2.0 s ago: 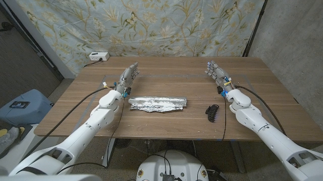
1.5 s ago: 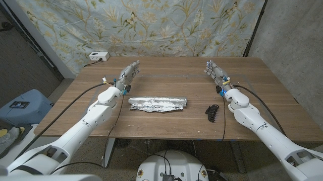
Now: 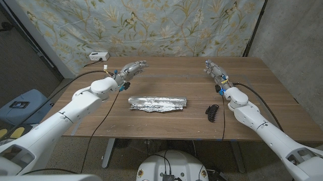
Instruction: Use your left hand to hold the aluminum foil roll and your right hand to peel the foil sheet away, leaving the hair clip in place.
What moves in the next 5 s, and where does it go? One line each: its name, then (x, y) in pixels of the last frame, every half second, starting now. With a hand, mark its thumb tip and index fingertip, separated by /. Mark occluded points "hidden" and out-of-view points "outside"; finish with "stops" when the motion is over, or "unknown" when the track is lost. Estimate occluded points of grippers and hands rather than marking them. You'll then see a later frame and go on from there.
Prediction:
left robot hand: (147, 65)/(146, 61) (148, 68)/(148, 63) (150, 75)/(145, 68) (149, 79)/(145, 72) (149, 85)/(145, 76) (149, 90)/(146, 79) (149, 93)/(146, 81) (149, 95)/(148, 81) (149, 96)/(150, 82) (151, 97)/(152, 83) (153, 97)/(155, 83)
right robot hand: (206, 62)/(208, 60) (207, 61)/(208, 58) (207, 61)/(208, 58) (207, 60)/(208, 58) (208, 60)/(209, 58) (209, 60)/(210, 57) (209, 60)/(210, 58) (211, 61)/(212, 58) (211, 60)/(212, 57) (212, 58)/(213, 55) (214, 57)/(215, 55)

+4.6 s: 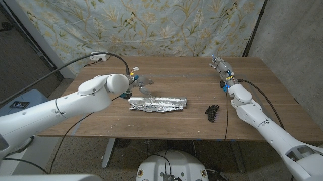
left robot hand: (152, 97)/(153, 82) (153, 97)/(156, 83) (153, 100)/(156, 86) (155, 101)/(158, 88) (157, 101)/(160, 89) (159, 103)/(163, 90) (161, 104)/(165, 92) (160, 105)/(163, 93) stops
right robot hand: (212, 58)/(213, 55) (215, 57)/(216, 54) (217, 57)/(218, 54) (219, 58)/(220, 55) (220, 60)/(221, 57) (222, 61)/(223, 58) (223, 62)/(225, 59) (223, 64)/(225, 61) (223, 65)/(225, 62) (224, 66)/(225, 64) (224, 67)/(225, 65)

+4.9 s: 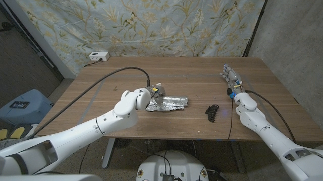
aluminum foil roll: (159, 103) (159, 102) (159, 101) (159, 100) (159, 99) (159, 98) (160, 96) (161, 94) (162, 92) (164, 89) (165, 85)
left robot hand: (161, 104)/(164, 96) (161, 103)/(164, 95) (160, 102)/(164, 94) (159, 100)/(164, 93) (159, 98)/(164, 92) (159, 97)/(164, 91) (160, 95)/(164, 89) (162, 93)/(165, 87) (163, 91)/(166, 85) (164, 88)/(167, 82) (165, 85)/(167, 79)

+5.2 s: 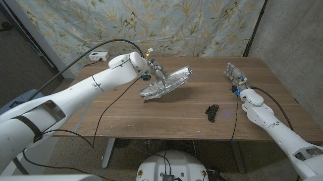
aluminum foil roll: (166, 83) (169, 78) (172, 73) (175, 71) (176, 70) (178, 68) (179, 67) (181, 67) (182, 67) (183, 68) (184, 69)
left robot hand: (166, 83)/(168, 78) (168, 80)/(169, 73) (171, 76)/(171, 67) (173, 75)/(173, 66) (175, 73)/(175, 65) (178, 71)/(176, 64) (180, 70)/(177, 63) (182, 68)/(179, 63) (183, 67)/(181, 64) (184, 67)/(181, 65) (184, 67)/(182, 68)

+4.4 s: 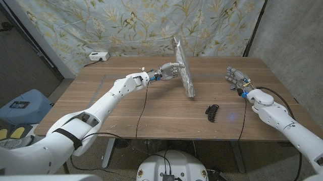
aluminum foil roll: (183, 67) (184, 69) (185, 70) (185, 71) (185, 73) (185, 76) (185, 76) (185, 77) (183, 78) stops
left robot hand: (184, 66)/(181, 65) (184, 67)/(182, 67) (184, 68)/(183, 69) (183, 68)/(183, 70) (183, 70)/(184, 73) (183, 72)/(185, 75) (182, 72)/(185, 76) (181, 73)/(186, 77) stops
right robot hand: (228, 69)/(229, 67) (227, 70)/(228, 68) (226, 71)/(227, 69) (225, 68)/(225, 66) (224, 66)/(224, 64) (221, 66)/(222, 64) (219, 65)/(220, 63) (218, 66)/(218, 64) (216, 67)/(215, 65) (214, 68)/(213, 65) (212, 68)/(211, 65)

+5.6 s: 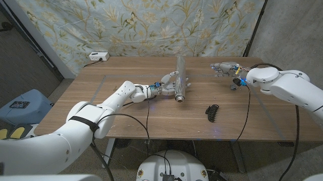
aluminum foil roll: (181, 77) (180, 78) (180, 78) (181, 77) (181, 77) (181, 77) (181, 77) (179, 75) (178, 73) stops
left robot hand: (178, 73)/(188, 79) (177, 73)/(188, 79) (177, 74)/(189, 80) (176, 74)/(189, 80) (177, 74)/(190, 80) (178, 73)/(190, 80) (179, 72)/(189, 79) (179, 70)/(188, 77) (177, 68)/(186, 75) (176, 67)/(185, 75) (175, 66)/(184, 74)
right robot hand: (211, 68)/(210, 65) (210, 68)/(209, 65) (209, 67)/(208, 64) (209, 65)/(208, 62) (207, 62)/(206, 60) (205, 60)/(204, 58) (202, 60)/(201, 57) (199, 61)/(199, 59) (195, 61)/(199, 61) (191, 66)/(197, 65) (189, 71)/(196, 69)

